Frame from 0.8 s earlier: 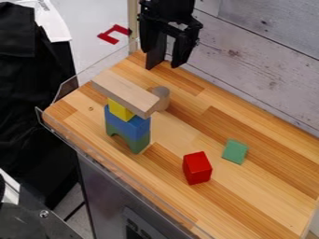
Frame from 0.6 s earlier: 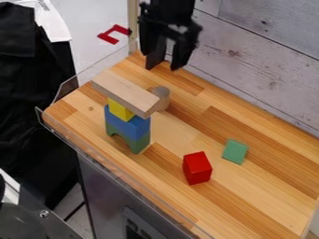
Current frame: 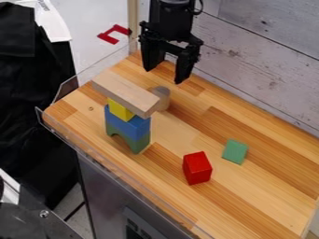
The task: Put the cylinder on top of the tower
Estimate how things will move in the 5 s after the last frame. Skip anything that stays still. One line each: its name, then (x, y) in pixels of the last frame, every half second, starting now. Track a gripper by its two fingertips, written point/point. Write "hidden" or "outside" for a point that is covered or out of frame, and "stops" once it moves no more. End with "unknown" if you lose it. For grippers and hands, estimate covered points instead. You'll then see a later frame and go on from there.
natural wooden cylinder: (160, 99) (160, 99) (160, 99) (160, 99) (155, 85) (149, 50) (142, 15) (132, 13) (120, 33) (111, 51) (114, 59)
black robot gripper: (148, 69)/(178, 82) (144, 78)/(174, 90) (141, 89)/(171, 100) (142, 102)/(168, 112) (144, 91)/(161, 99) (134, 57)/(156, 65) (125, 22)/(150, 31) (114, 22)/(140, 30) (101, 44)/(127, 51) (91, 63)/(118, 69) (94, 70)/(120, 76)

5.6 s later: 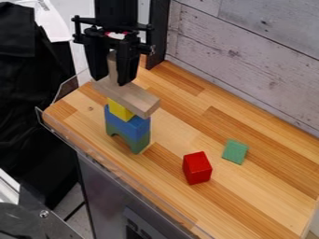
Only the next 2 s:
natural wooden cylinder: (118, 68) (119, 72) stops
black robot gripper: (98, 79)/(123, 84) (96, 80)/(129, 88) (99, 50)/(140, 60) (127, 11)/(168, 22) (151, 2)/(189, 15)

